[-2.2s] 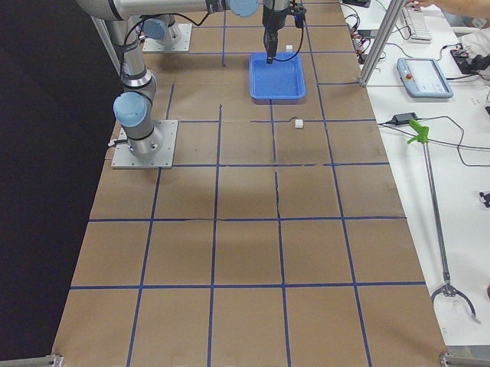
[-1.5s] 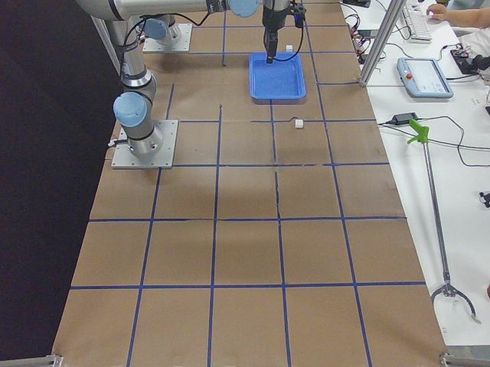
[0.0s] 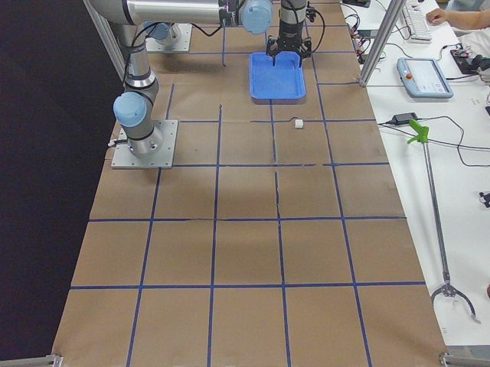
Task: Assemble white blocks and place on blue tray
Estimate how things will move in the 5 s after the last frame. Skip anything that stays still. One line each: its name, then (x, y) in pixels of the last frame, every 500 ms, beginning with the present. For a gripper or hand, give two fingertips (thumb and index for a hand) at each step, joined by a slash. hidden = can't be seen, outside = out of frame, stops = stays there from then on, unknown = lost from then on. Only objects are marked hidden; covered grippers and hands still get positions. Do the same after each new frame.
white block: (299, 123) (299, 123) (299, 123) (299, 123) hidden hidden hidden hidden (299, 123) (302, 120) (303, 114)
white block: hidden hidden hidden (290, 46) (283, 55) (275, 65) (272, 70) (273, 72) stops
right gripper: (274, 65)/(300, 66) (284, 77)/(309, 77) (289, 93)/(314, 93) (293, 111)/(316, 111) (292, 117)/(314, 117) (291, 122)/(311, 122) (291, 125)/(309, 125) (293, 125)/(306, 125) (295, 125)/(303, 125) (298, 121)/(307, 121) (300, 115)/(308, 115)
left gripper: outside outside outside (290, 47)/(291, 44) (281, 57)/(285, 53) (272, 67)/(278, 63) (269, 71)/(276, 69) (269, 73)/(277, 71) (269, 74)/(277, 74) (267, 71)/(282, 70) (266, 69)/(286, 67)

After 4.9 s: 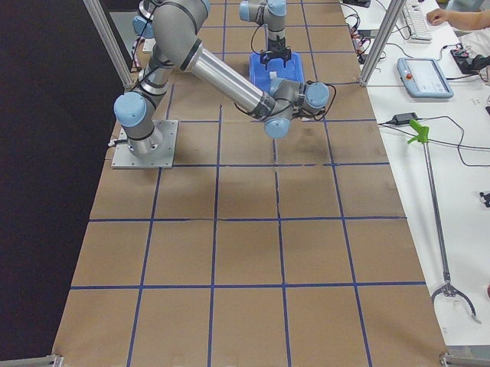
white block: (305, 117) (299, 103) (293, 90) (287, 76) (282, 77) (277, 79) stops
right gripper: (301, 118)/(309, 118) (295, 104)/(303, 104) (289, 90)/(298, 90) (283, 77)/(292, 77) (278, 78)/(287, 78) (273, 80)/(281, 80) stops
human hand: (431, 21)/(426, 18) (431, 21)/(426, 18) (431, 21)/(426, 18) (431, 21)/(426, 18) (440, 19)/(437, 14) (450, 17)/(448, 11) (451, 16)/(449, 9) (447, 15)/(445, 8) (443, 14)/(441, 7) (437, 11)/(434, 6) (430, 9)/(426, 5)

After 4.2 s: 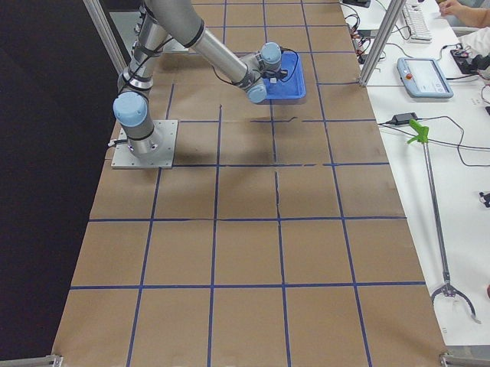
right gripper: (269, 80)/(278, 80) (269, 80)/(278, 80) (269, 80)/(278, 80) (269, 80)/(278, 80) (269, 80)/(278, 80) (267, 80)/(281, 80) (265, 80)/(284, 80) (267, 75)/(287, 79) (269, 71)/(288, 78) (272, 71)/(283, 80) (274, 70)/(279, 82)
human hand: (442, 13)/(439, 6) (434, 10)/(431, 5) (427, 7)/(422, 4) (419, 5)/(413, 3) (420, 5)/(413, 4) (421, 5)/(414, 5) (421, 5)/(414, 7) (422, 5)/(415, 7) (423, 6)/(417, 6) (428, 6)/(421, 5) (432, 7)/(425, 4)

